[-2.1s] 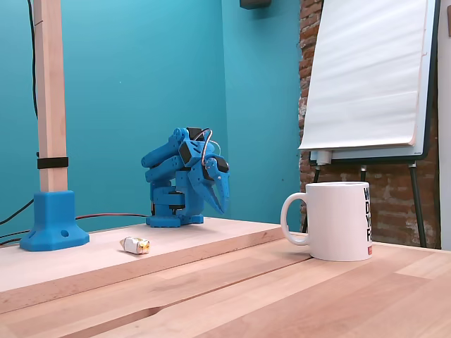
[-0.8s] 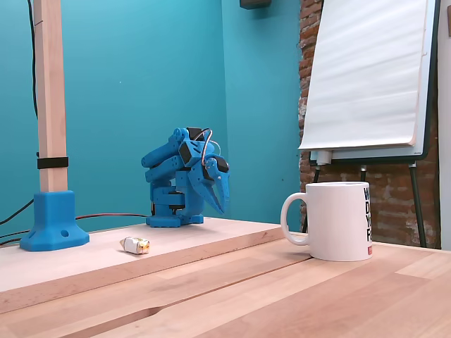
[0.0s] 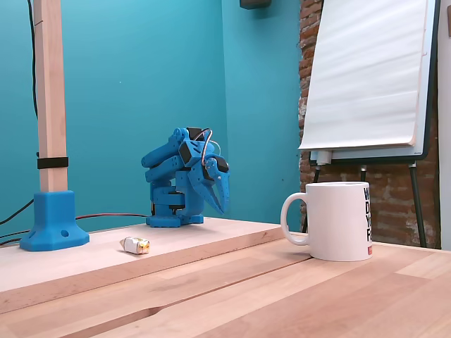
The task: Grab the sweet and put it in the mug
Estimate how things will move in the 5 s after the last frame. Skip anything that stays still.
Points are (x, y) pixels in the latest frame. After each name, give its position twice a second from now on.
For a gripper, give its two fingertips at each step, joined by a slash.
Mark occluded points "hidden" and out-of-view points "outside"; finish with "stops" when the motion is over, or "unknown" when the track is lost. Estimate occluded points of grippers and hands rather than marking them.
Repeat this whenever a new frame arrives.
blue robot gripper: (222, 213)/(225, 212) (222, 213)/(225, 212) (222, 213)/(225, 212) (223, 207)/(226, 205) (224, 201)/(227, 199) (207, 198)/(211, 197) (164, 202)/(170, 201) (142, 214)/(147, 212) (139, 228)/(144, 226) (155, 226)/(160, 224) (149, 217)/(154, 215)

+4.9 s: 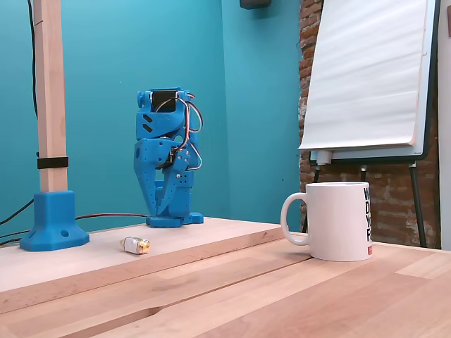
white and gold wrapped sweet: (135, 246) (135, 246) (135, 246) (135, 246) (135, 246) (135, 246) (135, 246) (135, 246) (135, 246) (133, 244) (128, 240)
blue robot gripper: (153, 216)/(158, 214) (134, 219)/(139, 217) (130, 221)/(135, 219) (133, 236)/(156, 235) (126, 229)/(162, 228) (116, 241)/(154, 237) (120, 240)/(158, 237) (121, 246)/(160, 242) (120, 250)/(159, 247) (118, 251)/(154, 248) (116, 247)/(142, 245)

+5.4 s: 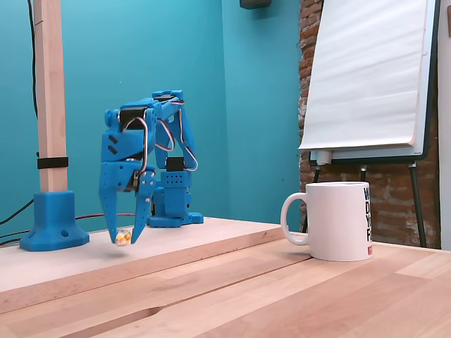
white and gold wrapped sweet: (123, 237) (169, 203) (214, 170) (260, 137) (292, 144) (303, 167) (327, 148) (328, 150) (328, 153) hidden hidden
blue robot gripper: (114, 243)/(133, 243) (162, 207)/(178, 205) (210, 172)/(224, 168) (259, 136)/(269, 130) (290, 144)/(303, 137) (301, 168)/(314, 162) (326, 148)/(338, 141) (327, 151)/(339, 144) (327, 154)/(340, 146) (327, 154)/(340, 147) (327, 153)/(335, 148)

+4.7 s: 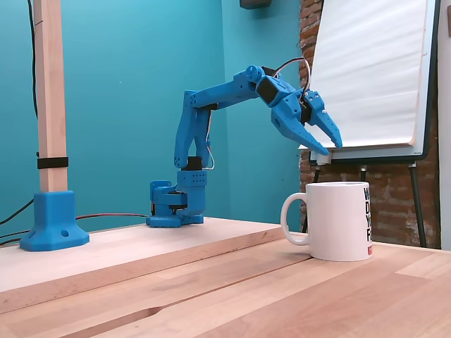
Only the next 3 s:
blue robot gripper: (327, 154)/(340, 147) (327, 152)/(332, 148) (295, 122)/(298, 119) (250, 175)/(253, 173) (239, 209)/(242, 206) stops

